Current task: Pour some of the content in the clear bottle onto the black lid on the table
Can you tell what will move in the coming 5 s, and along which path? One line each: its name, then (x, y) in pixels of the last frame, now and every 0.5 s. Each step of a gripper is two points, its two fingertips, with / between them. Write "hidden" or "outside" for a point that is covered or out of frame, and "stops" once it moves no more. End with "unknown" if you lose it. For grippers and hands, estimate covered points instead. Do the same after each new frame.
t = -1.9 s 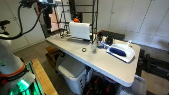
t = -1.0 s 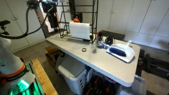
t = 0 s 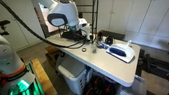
clear bottle: (95, 48) (95, 48) (95, 48) hidden hidden hidden hidden hidden hidden hidden (91, 45)
gripper: (84, 43)/(76, 41) (85, 44)/(77, 42) (89, 47)/(80, 45) (95, 51)/(86, 50) (97, 51)/(90, 49) (97, 50)/(90, 49) (97, 50)/(90, 50) (97, 49)/(90, 49) (96, 49)/(92, 49) (96, 50)/(91, 50) (93, 46)/(89, 48)

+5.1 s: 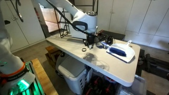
clear bottle: (91, 45) (88, 45) (87, 45) (87, 44) (87, 44) stops
gripper: (92, 46)/(88, 48) (90, 46)/(86, 48) (90, 45)/(86, 48) (89, 44)/(86, 47) (90, 45)/(87, 48) (89, 46)/(86, 49) (89, 48)/(86, 50) (90, 47)/(87, 50) stops

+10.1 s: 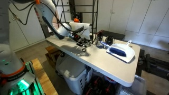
clear bottle: (85, 45) (85, 46) (85, 46) (86, 46) (87, 47) (88, 47) (89, 46) (89, 47) (88, 47) stops
gripper: (89, 44)/(87, 47) (89, 46)/(86, 48) (89, 45)/(87, 47) (90, 45)/(87, 48) (91, 47)/(88, 50) (91, 47)/(88, 50) (91, 46)/(89, 49) (91, 48)/(88, 50) (89, 49)/(86, 51) stops

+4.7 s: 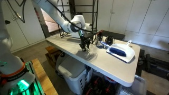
gripper: (89, 49)/(86, 51) (89, 49)/(86, 51) (89, 48)/(85, 50) (88, 47)/(85, 49) (90, 47)/(86, 49) (91, 45)/(87, 46) (91, 45)/(87, 46) (93, 47)/(89, 47) (95, 48)/(91, 49) (97, 47)/(93, 47) (96, 47)/(92, 48)

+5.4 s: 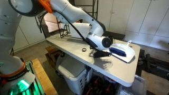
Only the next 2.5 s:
gripper: (96, 48)/(92, 49) (97, 48)/(92, 49) (98, 48)/(91, 49) (99, 46)/(91, 47) (98, 37)/(88, 38) (94, 33)/(84, 34)

